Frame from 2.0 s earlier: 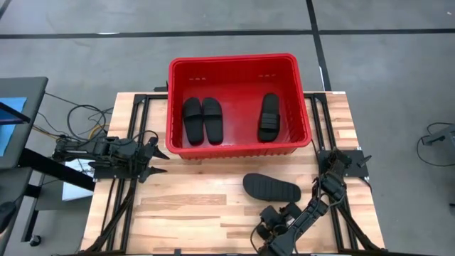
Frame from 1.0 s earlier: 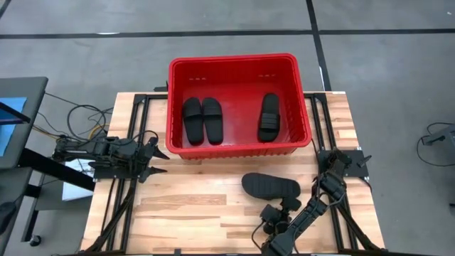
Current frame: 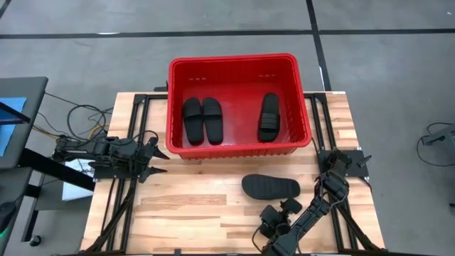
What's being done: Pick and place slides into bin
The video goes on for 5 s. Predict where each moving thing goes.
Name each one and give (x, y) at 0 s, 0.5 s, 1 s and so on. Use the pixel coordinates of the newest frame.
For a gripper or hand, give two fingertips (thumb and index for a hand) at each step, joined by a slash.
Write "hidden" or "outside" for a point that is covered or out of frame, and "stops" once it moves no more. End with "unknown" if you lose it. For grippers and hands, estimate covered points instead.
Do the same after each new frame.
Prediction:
black slide sandal: (270, 187) (270, 187) (270, 187) (270, 187) (270, 187) (270, 184) (268, 180) (268, 179) (269, 180) (271, 159) (273, 123)
robot's right gripper: (273, 210)/(281, 201) (278, 205)/(284, 198) (283, 202)/(290, 194) (283, 204)/(289, 194) (280, 201)/(287, 189) (281, 193)/(287, 181) (275, 181)/(280, 173) (279, 191)/(280, 189) (276, 194)/(278, 193) (268, 167)/(270, 165) (278, 118)/(280, 116)

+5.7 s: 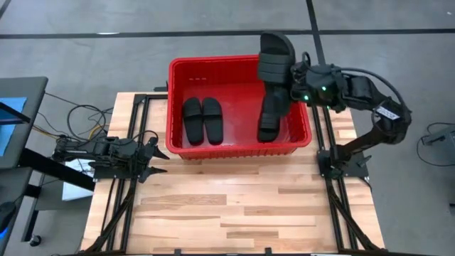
black slide sandal: (277, 73) (267, 71) (260, 73) (261, 91) (262, 101) (260, 105) (259, 109) (255, 114) (255, 118) stops
robot's right gripper: (269, 85)/(271, 84) (266, 76)/(267, 74) (265, 75)/(265, 72) (269, 87)/(268, 85) (267, 87)/(265, 85) (261, 93)/(259, 91) (262, 98)/(260, 97) (258, 103)/(257, 102) (260, 110)/(258, 109) (259, 110)/(258, 109) (255, 109)/(252, 107)

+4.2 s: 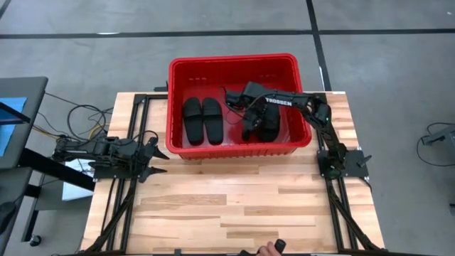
black slide sandal: (255, 119) (253, 120) (252, 120) (251, 120) (249, 119) (248, 118) (246, 117) (245, 116) (242, 114) stops
hand on the right: (257, 255)/(260, 249) (254, 254)/(258, 246) (252, 253)/(257, 245) (249, 252)/(256, 244) (245, 249)/(256, 244) (241, 246)/(255, 243) (243, 244)/(253, 240) (243, 242)/(251, 237) (241, 240)/(247, 234) (241, 244)/(246, 240) (243, 249)/(245, 243)
robot's right gripper: (262, 111)/(260, 110) (259, 110)/(257, 109) (255, 109)/(253, 107) (258, 112)/(255, 111) (255, 110)/(252, 109) (253, 111)/(250, 109) (255, 107)/(248, 102) (254, 104)/(246, 98) (251, 99)/(243, 92) (241, 89)/(236, 82) (233, 97)/(232, 97)

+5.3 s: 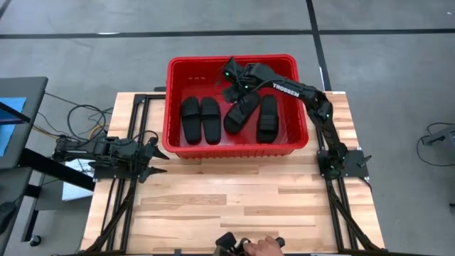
robot's right gripper: (232, 98)/(232, 98) (231, 106)/(231, 106) (231, 104)/(231, 104) (245, 111)/(245, 111) (247, 107)/(247, 107) (232, 106)/(232, 106) (230, 104)/(230, 104) (239, 110)/(239, 110) (241, 105)/(241, 105) (221, 87)/(221, 87) (234, 97)/(234, 97)

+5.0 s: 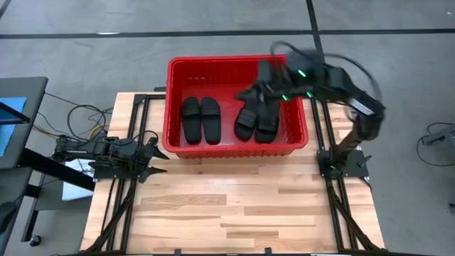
robot's right gripper: (234, 97)/(234, 97) (279, 141)/(279, 141) (298, 203)/(298, 203) (279, 197)/(279, 197) (297, 190)/(297, 190) (301, 183)/(301, 183) (299, 181)/(299, 181) (296, 180)/(296, 180) stops

